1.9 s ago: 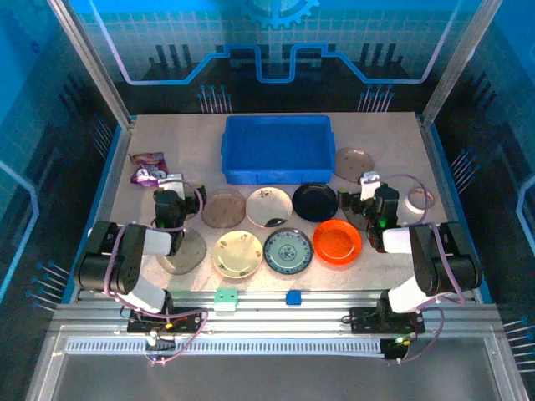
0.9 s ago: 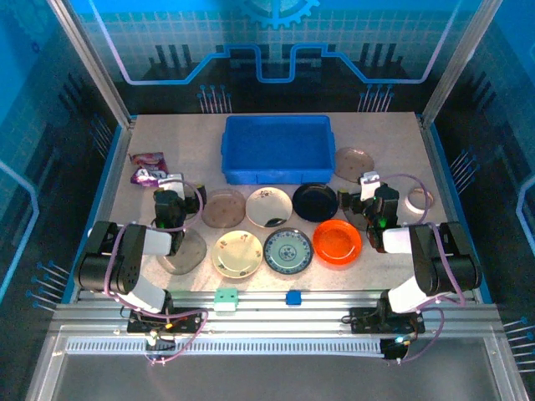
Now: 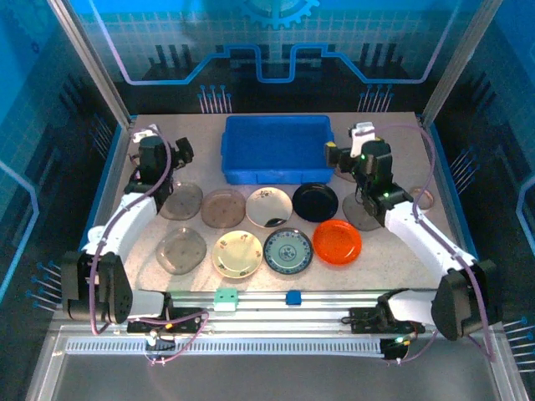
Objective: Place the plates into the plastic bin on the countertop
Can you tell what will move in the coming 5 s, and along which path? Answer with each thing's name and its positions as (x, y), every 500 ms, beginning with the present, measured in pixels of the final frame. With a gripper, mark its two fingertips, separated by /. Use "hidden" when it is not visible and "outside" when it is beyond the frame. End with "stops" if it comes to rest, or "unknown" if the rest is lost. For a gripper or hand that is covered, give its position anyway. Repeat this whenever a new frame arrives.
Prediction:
translucent gray plate: (180, 200) (180, 200) (180, 200) (179, 198) (179, 187) (188, 172) (221, 146) (265, 150) (273, 146) (283, 138) (290, 131)
robot's left gripper: (152, 155)/(181, 144) (146, 193)/(165, 179) (150, 211)/(161, 201) (155, 211)/(162, 205) (161, 203)/(162, 203) (169, 184)/(169, 184) (197, 156)/(197, 155) (241, 157)/(241, 156) (243, 155)/(254, 150) (263, 146)/(264, 146) (271, 136)/(271, 136)
robot's right gripper: (333, 145)/(365, 141) (299, 175)/(325, 170) (295, 182)/(316, 178) (294, 182)/(314, 179) (292, 182)/(311, 178) (286, 176)/(305, 172) (271, 162)/(288, 157) (271, 154)/(287, 155) (285, 150)/(286, 150) (292, 151)/(301, 154) (334, 142)/(349, 149)

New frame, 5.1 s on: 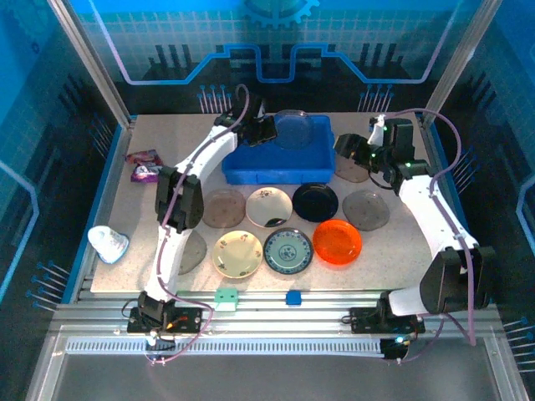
translucent gray plate: (292, 129) (295, 145) (300, 151) stops
robot's left gripper: (273, 135)/(273, 135) (278, 151)/(278, 151) (283, 157)/(283, 157) (281, 156)/(293, 150) (279, 156)/(295, 148) (278, 142)/(299, 135) (269, 139)/(296, 135) (265, 175)/(291, 174) (271, 176)/(295, 176) (275, 178)/(298, 178) (276, 182)/(300, 181)
robot's right gripper: (337, 144)/(352, 152) (343, 157)/(357, 165) (342, 161)/(356, 170) (341, 167)/(355, 175) (343, 171)/(358, 179) (346, 174)/(361, 182) (348, 204)/(363, 211) (336, 238)/(349, 243) (350, 242)/(362, 247) (351, 244)/(362, 251) (351, 246)/(360, 252)

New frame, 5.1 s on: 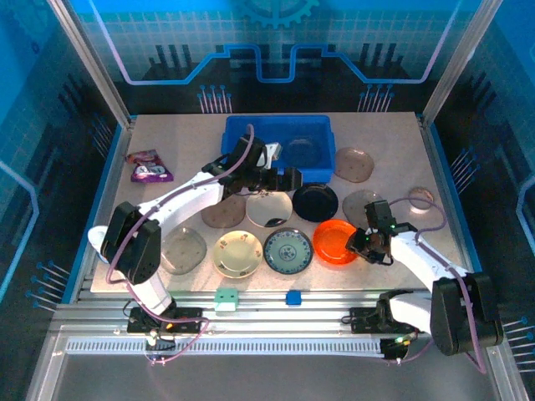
orange plate: (337, 241) (337, 241) (337, 231) (334, 217) (318, 192) (306, 180) (292, 159) (269, 131) (253, 148) (250, 151) (250, 155)
robot's left gripper: (277, 183)/(300, 182) (278, 185)/(301, 184) (280, 181)/(303, 180) (285, 181)/(304, 180) (291, 186)/(304, 184) (290, 184)/(291, 183) (267, 180)/(282, 170) (225, 175)/(245, 164) (219, 188)/(240, 176) stops
robot's right gripper: (350, 247)/(360, 253) (354, 250)/(358, 252) (356, 247)/(356, 247) (356, 226)/(357, 226) (341, 195)/(341, 195) (327, 178)/(332, 181) (315, 152)/(316, 152) (286, 125)/(286, 125) (269, 142)/(269, 142) (265, 146)/(265, 147) (260, 150)/(267, 151)

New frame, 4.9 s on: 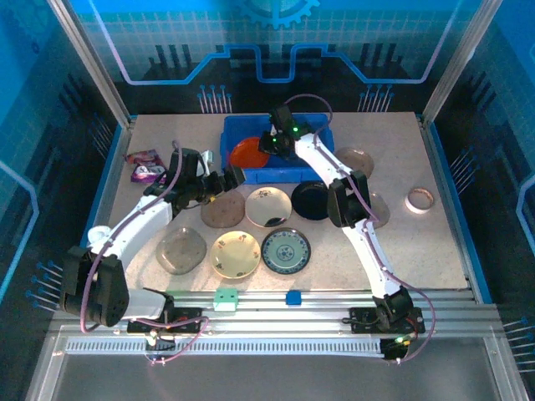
translucent brown plate: (353, 165) (353, 165) (353, 165) (353, 165) (353, 165) (353, 165) (353, 164) (354, 162) (362, 153) (340, 147) (291, 175)
robot's left gripper: (222, 190)/(243, 178) (228, 183)/(249, 172) (228, 172)/(251, 164) (236, 170)/(258, 163) (240, 172)/(261, 165) (241, 174)/(262, 167) (242, 174)/(262, 167) (242, 174)/(262, 167) (242, 176)/(263, 169) (247, 171)/(265, 165) (253, 170)/(265, 166)
robot's right gripper: (261, 149)/(266, 150) (258, 151)/(273, 153) (275, 125)/(292, 128) (360, 142)/(374, 149) (372, 162)/(380, 167) (366, 172)/(373, 177) (366, 175)/(370, 178) (368, 173)/(368, 174) (389, 158)/(390, 158) (356, 152)/(357, 153) (310, 178)/(310, 178)

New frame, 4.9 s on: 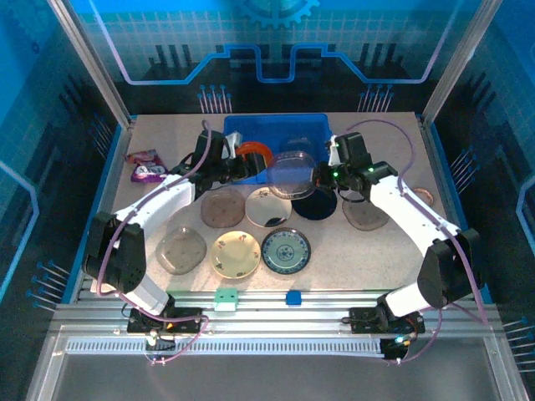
translucent brown plate: (293, 175) (283, 175) (288, 161) (293, 147) (301, 139) (303, 142) (301, 147) stops
robot's left gripper: (251, 170)/(265, 164) (262, 169)/(264, 169) (263, 169)/(263, 169) (266, 149)/(267, 148) (283, 129)/(283, 129) (282, 135)/(282, 135) (281, 139)/(282, 139) (278, 137)/(287, 134) (275, 139)/(285, 136) (282, 155)/(293, 155) (286, 175)/(298, 175)
robot's right gripper: (314, 176)/(315, 177) (305, 177)/(306, 177) (299, 175)/(310, 179) (339, 159)/(355, 166) (350, 162)/(366, 170) (352, 167)/(367, 175) (350, 168)/(366, 176) (349, 168)/(364, 176) (349, 170)/(364, 177) (364, 195)/(378, 203) (370, 200)/(384, 209)

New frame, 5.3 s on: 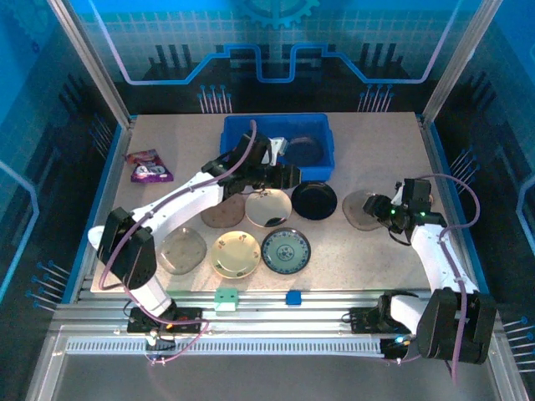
translucent gray plate: (366, 210) (366, 210) (366, 210) (366, 210) (366, 210) (366, 210) (366, 208) (354, 195) (330, 180) (303, 184) (301, 182)
robot's left gripper: (288, 178)/(299, 178) (287, 177)/(299, 178) (286, 181)/(299, 182) (273, 201)/(286, 201) (274, 193)/(286, 192) (275, 192)/(287, 191) (279, 189)/(290, 188) (278, 185)/(290, 184) (278, 183)/(292, 182) (279, 184)/(288, 184) (279, 182)/(279, 182)
robot's right gripper: (368, 206)/(381, 215) (368, 205)/(382, 214) (369, 202)/(383, 212) (377, 213)/(388, 223) (379, 220)/(388, 229) (380, 219)/(384, 224) (382, 220)/(383, 221) (397, 206)/(397, 206) (352, 182)/(352, 183) (326, 179)/(327, 179) (324, 176)/(335, 179)

